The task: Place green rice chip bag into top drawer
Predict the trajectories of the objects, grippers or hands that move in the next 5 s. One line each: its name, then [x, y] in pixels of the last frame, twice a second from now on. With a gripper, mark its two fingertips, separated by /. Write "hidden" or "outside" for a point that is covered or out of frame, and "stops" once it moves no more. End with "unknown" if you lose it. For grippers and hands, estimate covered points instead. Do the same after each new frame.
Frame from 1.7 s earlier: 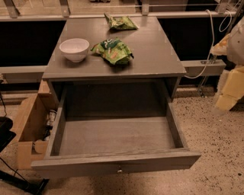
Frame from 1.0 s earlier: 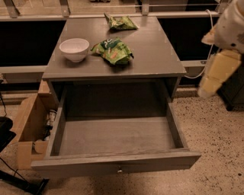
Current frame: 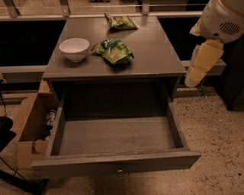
robot gripper: [189, 85]/[189, 73] [159, 65]/[160, 55] [136, 54]/[138, 46] [120, 51]/[124, 43] [111, 54]/[117, 46] [110, 58]/[121, 49] [113, 61]/[121, 52] [116, 62]/[120, 55] [116, 60]/[119, 55] stops

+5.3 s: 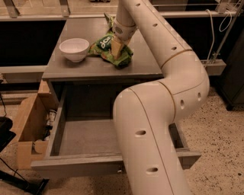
green rice chip bag: [112, 50] [112, 50] [112, 50] [112, 50] [112, 49] [112, 49] [112, 49] [112, 48] [113, 42] [124, 37] [141, 43]
robot gripper: [116, 59]/[118, 56] [116, 59]/[118, 56] [116, 59]/[118, 56] [116, 59]/[118, 56] [109, 61]/[120, 52] [105, 62]/[122, 50] [106, 62]/[121, 50] [111, 57]/[115, 51] [113, 45]/[116, 41] [124, 39]/[127, 36] [141, 44]/[144, 40]

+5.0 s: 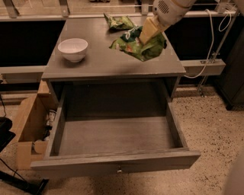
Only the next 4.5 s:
green rice chip bag: [141, 43] [152, 60] [150, 90] [152, 107] [156, 121] [155, 121] [154, 121] [152, 127] stops
robot gripper: [141, 44]/[144, 40] [154, 62]/[156, 58] [153, 91]/[154, 87] [155, 109]/[156, 104] [158, 121]/[159, 117] [157, 121]/[158, 117] [156, 121]/[157, 118] [154, 124]/[156, 112] [154, 124]/[156, 108] [173, 115]/[173, 99]

